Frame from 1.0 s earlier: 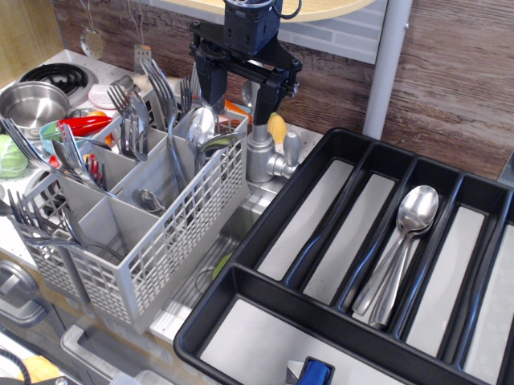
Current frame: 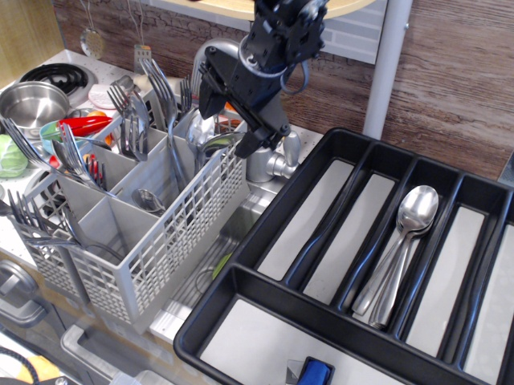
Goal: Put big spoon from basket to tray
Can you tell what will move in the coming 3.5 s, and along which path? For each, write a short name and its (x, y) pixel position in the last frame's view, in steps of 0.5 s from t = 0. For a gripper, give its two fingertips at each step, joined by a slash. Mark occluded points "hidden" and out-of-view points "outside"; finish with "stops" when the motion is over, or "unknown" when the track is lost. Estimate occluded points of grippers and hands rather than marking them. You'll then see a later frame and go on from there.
big metal spoon: (195, 181) (195, 181) (194, 179) (228, 151) (361, 109) (415, 139) (383, 192) (358, 231)
black robot gripper: (205, 117)/(241, 156) (207, 134)/(225, 154) (206, 134)/(216, 148) (230, 97)/(238, 102) (357, 22)/(367, 26) (393, 59)/(405, 63) (367, 119)/(377, 124) (344, 167)/(355, 173)

